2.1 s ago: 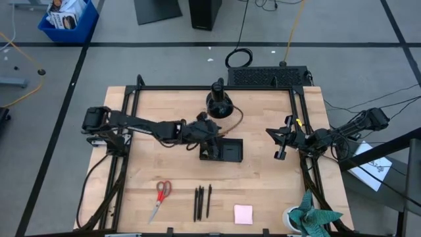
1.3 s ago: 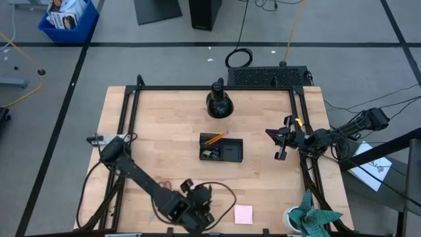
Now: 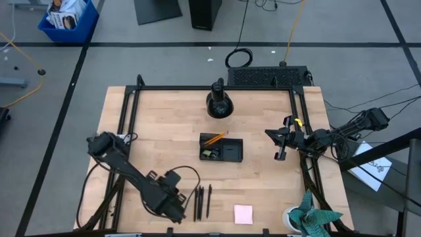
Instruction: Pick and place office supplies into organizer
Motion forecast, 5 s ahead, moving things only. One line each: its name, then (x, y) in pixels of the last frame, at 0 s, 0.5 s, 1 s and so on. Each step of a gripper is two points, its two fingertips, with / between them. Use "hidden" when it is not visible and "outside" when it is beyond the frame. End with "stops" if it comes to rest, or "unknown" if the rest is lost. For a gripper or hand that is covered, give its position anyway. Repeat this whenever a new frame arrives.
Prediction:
red-handled scissors: hidden hidden hidden (165, 195) (178, 184) (192, 172) (211, 157) (219, 146) (217, 140) stops
robot's left gripper: (165, 182)/(171, 187) (161, 185)/(167, 188) (160, 187)/(166, 189) (164, 188)/(169, 191) (180, 176)/(181, 177) (198, 163)/(198, 164) (218, 157)/(218, 158) (231, 134)/(231, 134) (226, 133)/(226, 133) (220, 132)/(221, 133) (222, 133)/(222, 134)

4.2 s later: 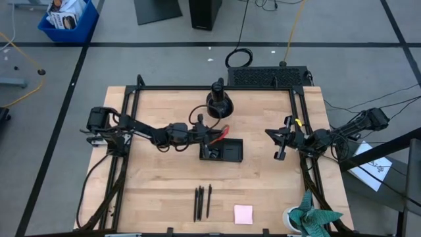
robot's left gripper: (223, 132)/(224, 133) (220, 133)/(220, 133) (222, 135)/(222, 135) (222, 135)/(223, 138) (221, 131)/(223, 139) (202, 138)/(206, 145) (201, 195)/(204, 199) (193, 199)/(196, 201) (193, 196)/(197, 199) (191, 195)/(199, 201) (192, 196)/(195, 200)

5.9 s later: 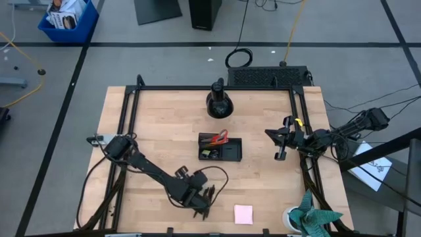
black pen: hidden (201, 155) (210, 142) (215, 135) (213, 136) (213, 137) stops
robot's left gripper: (198, 182)/(198, 182) (210, 157)/(210, 158) (215, 131)/(216, 132) (221, 132)/(221, 133) (219, 136)/(219, 136) (219, 135)/(220, 137) (219, 132)/(221, 138) (216, 133)/(217, 139) (215, 135)/(217, 141) (203, 178)/(206, 184) (205, 195)/(209, 201)

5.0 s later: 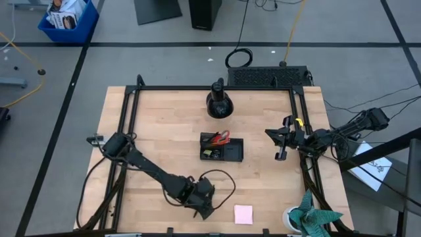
black pen: (201, 203) (201, 203) (201, 203) (197, 201) (194, 198) (195, 192) (201, 164) (207, 141) (212, 137) stops
robot's left gripper: (205, 195)/(209, 201) (204, 188)/(207, 193) (203, 192)/(207, 197) (193, 191)/(196, 197) (197, 194)/(197, 195) (207, 177)/(207, 177) (211, 147)/(211, 147) (216, 136)/(216, 137) (219, 133)/(220, 134) (220, 137)/(220, 138) (219, 135)/(220, 140)

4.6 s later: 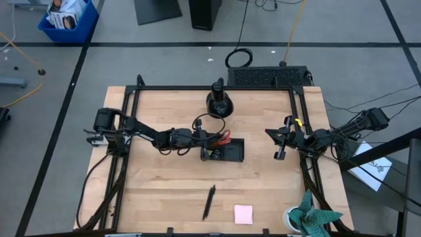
black pen: (207, 204) (207, 204) (207, 204) hidden hidden hidden hidden (200, 203) stops
robot's left gripper: (220, 138)/(220, 138) (219, 135)/(220, 141) (218, 133)/(220, 141) (216, 179)/(218, 187) (210, 196)/(213, 203) (208, 191)/(211, 198) (207, 190)/(210, 197) (207, 193)/(209, 200) (205, 191)/(206, 198) (200, 190)/(200, 198) (200, 190)/(200, 198)

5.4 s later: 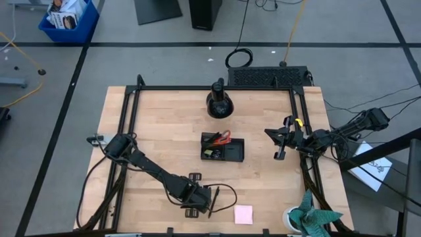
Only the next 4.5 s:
black pen: (197, 205) (199, 188) (207, 157) (213, 137) stops
robot's left gripper: (200, 194)/(200, 195) (210, 173)/(210, 174) (225, 143)/(225, 144) (219, 133)/(219, 133) (220, 136)/(220, 137) (220, 136)/(220, 138) (220, 134)/(221, 139) (214, 146)/(216, 152) (216, 186)/(218, 191) (212, 190)/(216, 197)

